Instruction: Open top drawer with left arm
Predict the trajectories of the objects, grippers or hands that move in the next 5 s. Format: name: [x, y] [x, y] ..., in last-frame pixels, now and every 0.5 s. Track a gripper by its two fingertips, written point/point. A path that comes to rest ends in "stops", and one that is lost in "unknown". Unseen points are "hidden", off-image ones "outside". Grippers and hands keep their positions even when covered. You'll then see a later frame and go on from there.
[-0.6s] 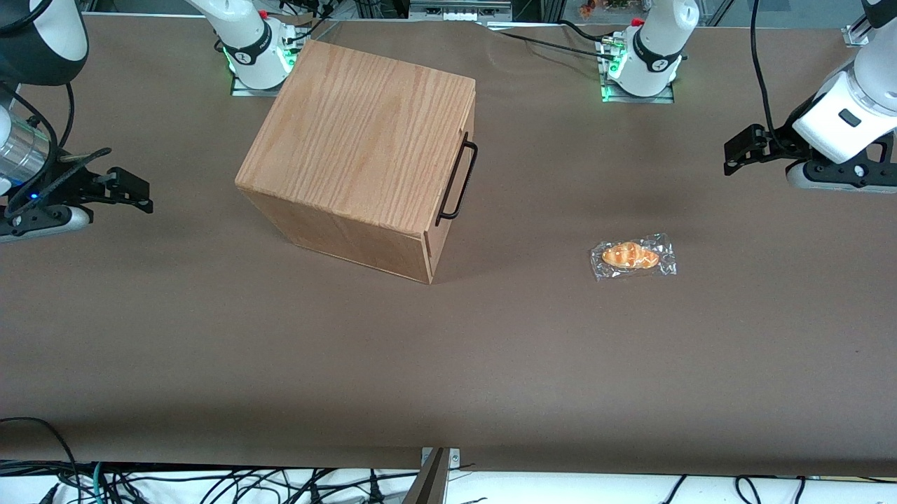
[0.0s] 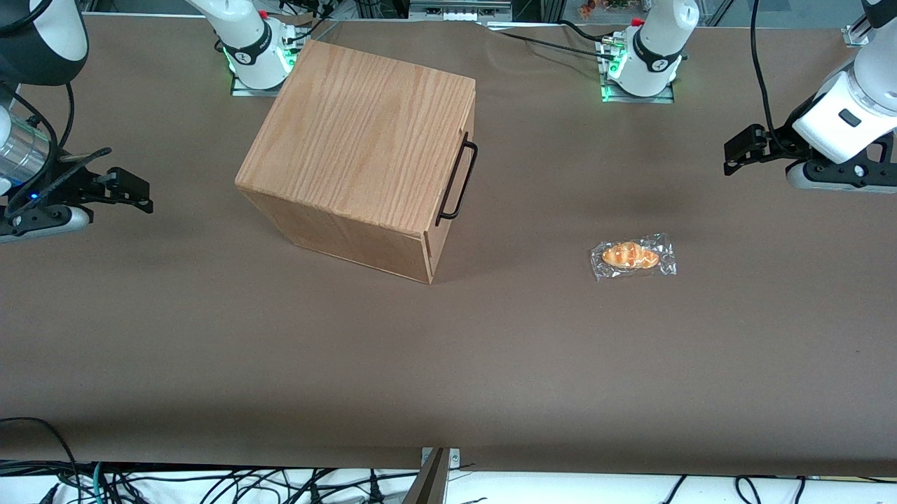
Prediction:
wooden top drawer with black handle: [391, 168] [391, 168] [391, 168] [391, 168] [391, 168] [391, 168] [391, 168] [391, 168] [395, 169] [405, 171] [415, 174]
gripper: [727, 170]/[785, 173] [727, 170]/[785, 173] [727, 170]/[784, 174] [722, 172]/[780, 176] [636, 168]/[688, 183] [527, 177]/[570, 197] [465, 173]/[506, 191] [465, 181]/[505, 198] [465, 182]/[504, 200] [465, 184]/[504, 202] [479, 191]/[517, 210]

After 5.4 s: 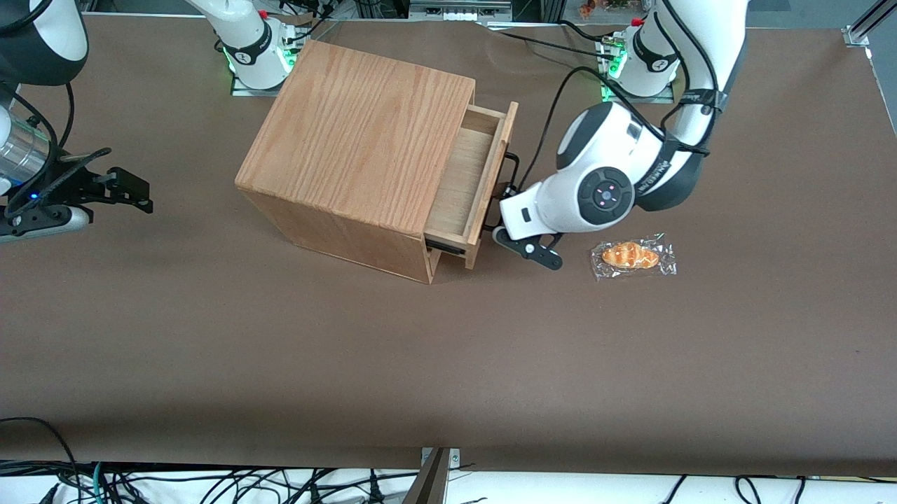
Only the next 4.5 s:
wooden top drawer with black handle: [432, 178] [448, 182] [457, 185] [460, 185] stops
gripper: [501, 200]/[538, 220] [518, 207]/[554, 228] [525, 208]/[560, 231] [534, 209]/[569, 232] [541, 196]/[577, 219] [569, 177]/[608, 203] [675, 191]/[722, 209] [721, 183]/[778, 196] [717, 181]/[772, 183] [716, 173]/[771, 174]

